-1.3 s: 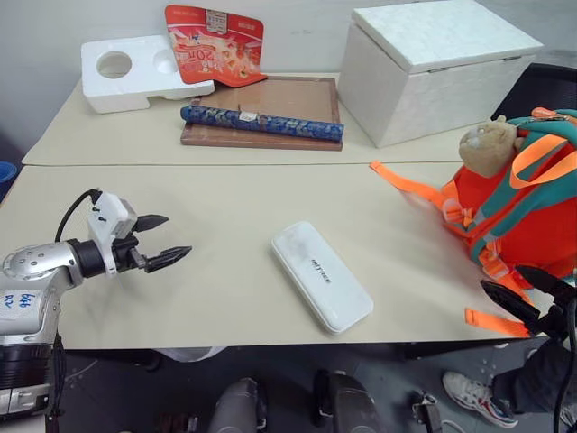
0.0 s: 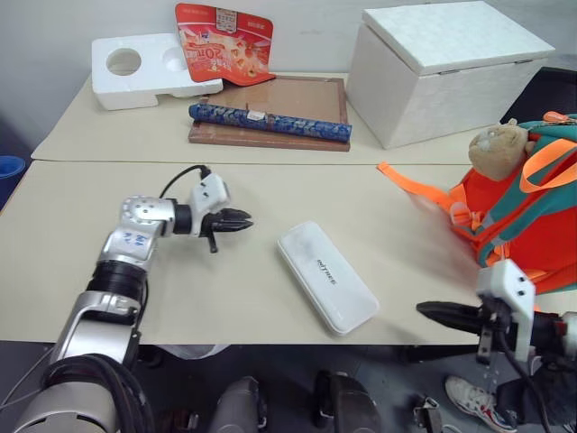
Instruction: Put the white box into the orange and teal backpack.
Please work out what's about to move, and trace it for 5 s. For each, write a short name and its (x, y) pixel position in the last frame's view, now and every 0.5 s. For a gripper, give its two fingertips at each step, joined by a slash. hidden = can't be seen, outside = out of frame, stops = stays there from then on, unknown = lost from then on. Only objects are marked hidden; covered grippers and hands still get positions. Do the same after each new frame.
white box: (326, 277) (325, 277) (330, 275) (338, 271) (340, 271) (343, 272) (347, 258) (326, 232) (305, 206) (288, 185) (262, 147)
orange and teal backpack: (533, 206) (533, 206) (533, 206) (533, 206) (533, 206) (533, 206) (533, 206) (531, 204) (530, 203) (527, 197) (506, 188)
beige plush zipper charm: (497, 151) (497, 151) (497, 151) (497, 151) (497, 151) (497, 151) (497, 151) (495, 150) (493, 149) (492, 143) (443, 148)
left gripper: (253, 224)/(251, 216) (273, 232)/(272, 228) (275, 248)/(274, 244) (270, 259)/(267, 258) (285, 253)/(279, 257) (316, 265)/(308, 269) (318, 250)/(313, 253) (295, 229)/(290, 233) (272, 209)/(266, 214) (252, 192)/(247, 198) (231, 159)/(224, 167)
right gripper: (417, 309)/(418, 305) (387, 314)/(389, 311) (383, 293)/(385, 290) (398, 269)/(399, 266) (402, 272)/(404, 269) (397, 273)/(398, 270) (396, 274)/(398, 271) (420, 246)/(431, 246) (444, 217)/(465, 222) (463, 188)/(490, 197) (422, 196)/(438, 197)

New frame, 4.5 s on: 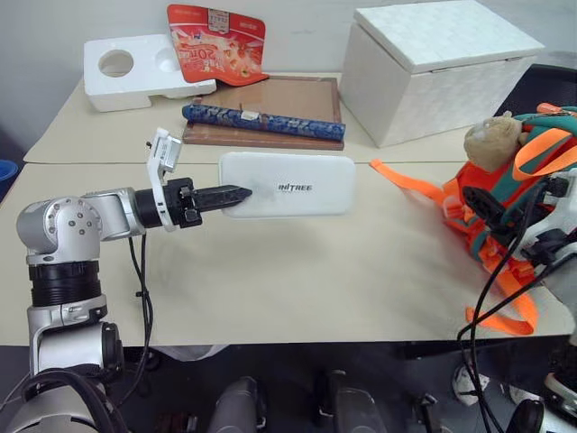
white box: (288, 185) (262, 147) (245, 102) (312, 154) hidden hidden hidden hidden hidden hidden hidden
orange and teal backpack: (527, 197) (506, 188) (435, 198) (426, 212) (423, 209) (420, 206) (418, 203) (418, 202) (417, 200) (414, 200) (407, 200)
beige plush zipper charm: (492, 143) (443, 148) (362, 189) (371, 211) (361, 209) (351, 207) (344, 203) (344, 201) (345, 199) (319, 180) (293, 213)
left gripper: (252, 192)/(247, 198) (231, 159)/(224, 167) (207, 120)/(200, 132) (262, 168)/(254, 175) (306, 170)/(300, 171) (349, 172)/(345, 167) (364, 195)/(370, 161) (360, 207)/(360, 165) (356, 219)/(350, 170) (320, 192)/(318, 168) (290, 220)/(294, 208)
right gripper: (463, 188)/(490, 197) (422, 196)/(438, 197) (399, 255)/(411, 245) (417, 274)/(423, 262) (406, 270)/(412, 259) (395, 266)/(401, 256) (382, 266)/(389, 256) (377, 259)/(385, 250) (372, 252)/(380, 244) (374, 253)/(382, 245) (380, 251)/(387, 242)

